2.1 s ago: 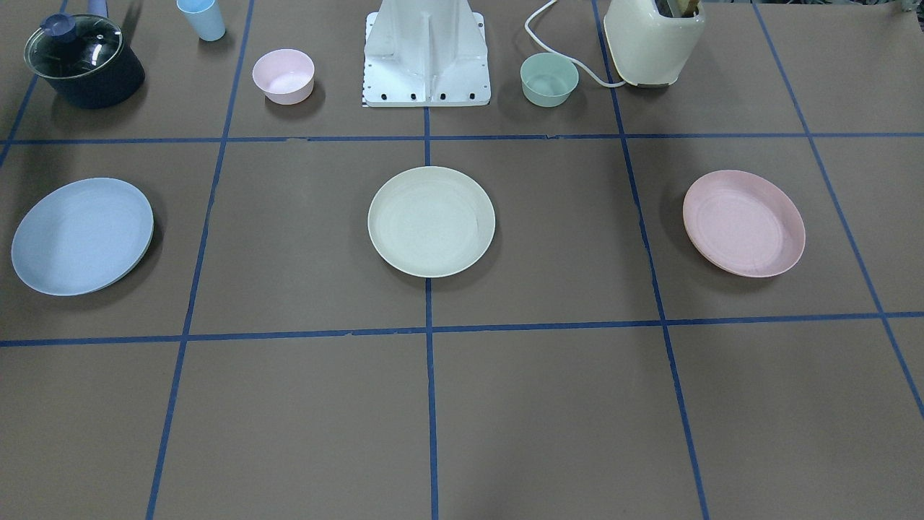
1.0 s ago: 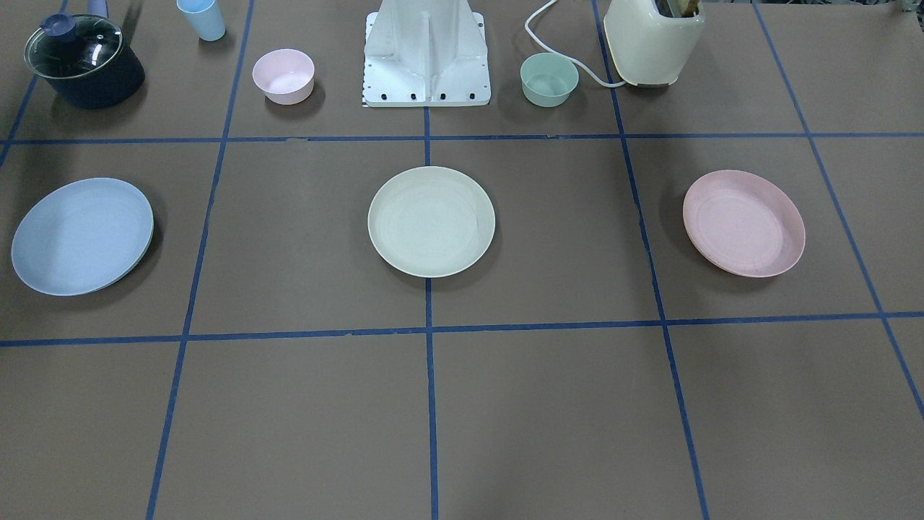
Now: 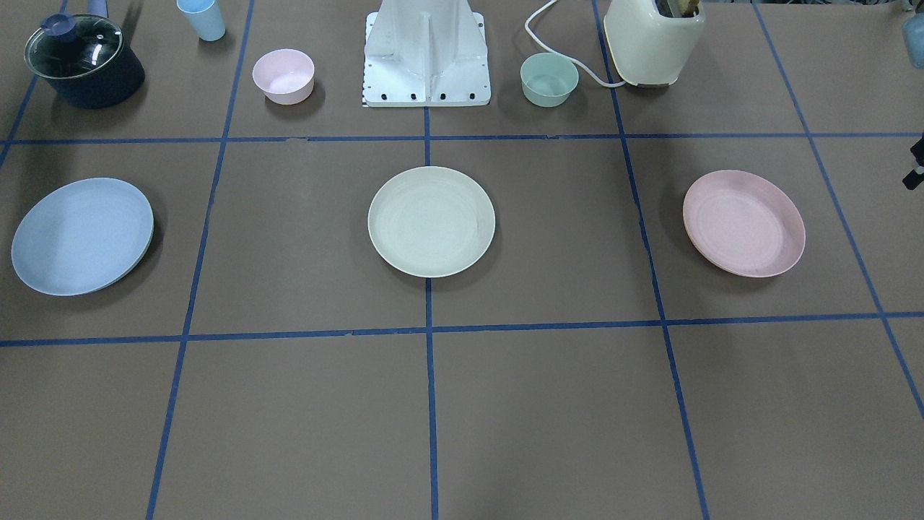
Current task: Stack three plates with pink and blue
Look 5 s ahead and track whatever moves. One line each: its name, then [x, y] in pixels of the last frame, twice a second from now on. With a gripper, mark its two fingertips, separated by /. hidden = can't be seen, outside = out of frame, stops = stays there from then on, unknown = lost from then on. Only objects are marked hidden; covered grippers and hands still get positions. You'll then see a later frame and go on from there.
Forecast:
pink plate: [744, 222] [744, 222] [744, 222] [744, 222] [743, 222] [734, 214] [714, 206] [672, 201] [611, 201] [539, 205] [467, 208]
robot's left gripper: outside/[905, 187] [913, 210]/[862, 199] [869, 224]/[824, 213] [836, 231]/[793, 220] [814, 228]/[777, 218] [792, 223]/[786, 222] [765, 205]/[763, 204] [736, 200]/[734, 199] [627, 193]/[625, 193] [510, 192]/[507, 191] [487, 201]/[485, 200]

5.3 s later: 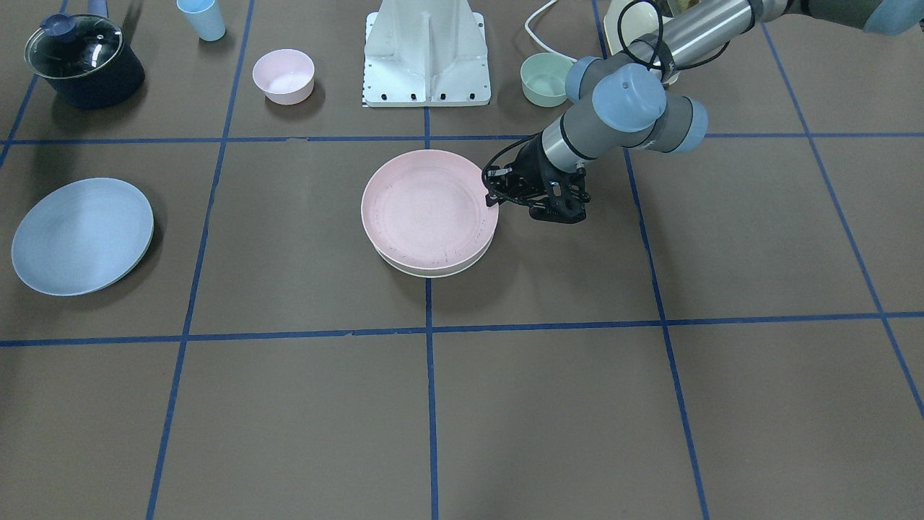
blue plate: [82, 237] [82, 237] [82, 237] [82, 237] [82, 237] [82, 237] [83, 238] [86, 242] [141, 239] [232, 230] [322, 222]
robot's left gripper: [488, 204]/[485, 204] [488, 199]/[467, 196] [494, 187]/[462, 180] [499, 184]/[465, 177] [501, 185]/[468, 178] [502, 184]/[468, 177] [502, 184]/[468, 177] [502, 184]/[468, 176] [502, 180]/[468, 172] [523, 162]/[489, 154] [577, 181]/[543, 171]
robot's right gripper: outside outside outside outside [12, 235]/outside [30, 247]/outside [43, 253]/[1, 266] [33, 261]/[24, 263] [39, 261]/[36, 262] [114, 247]/[112, 247] [265, 223]/[263, 223]

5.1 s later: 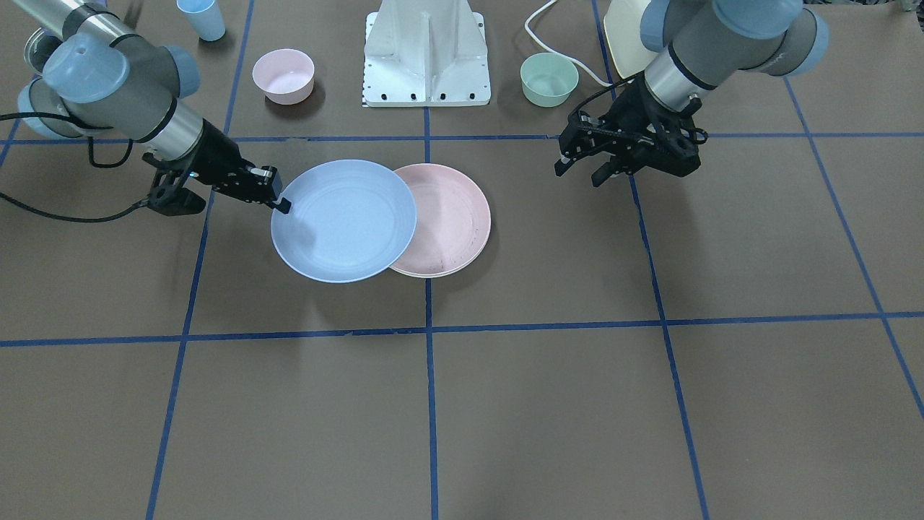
blue plate: [344, 220] [386, 207] [429, 195] [428, 206] [427, 217] stops
robot's left gripper: [589, 184]/[554, 174] [599, 188]/[565, 178] [600, 189]/[566, 179] [601, 190]/[566, 180] [635, 199]/[598, 187] [764, 211]/[721, 194] outside/[876, 198] outside outside outside outside
robot's right gripper: [286, 213]/[283, 213] [344, 191]/[342, 191] [369, 186]/[367, 187] [378, 187]/[351, 189] [310, 209]/[269, 208] [107, 225]/[57, 230] outside outside outside outside outside

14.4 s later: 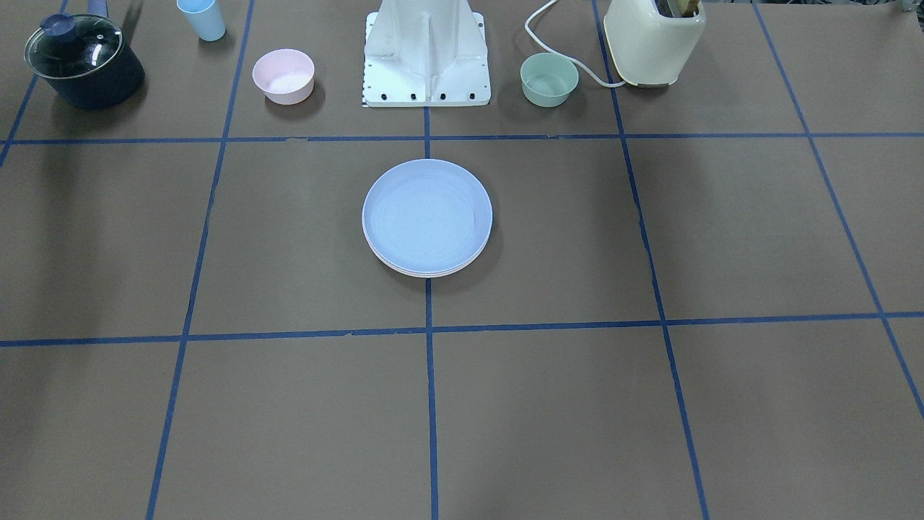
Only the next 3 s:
robot's left gripper: outside outside outside outside/[922, 177] outside/[917, 178] outside/[908, 177] outside/[905, 177]

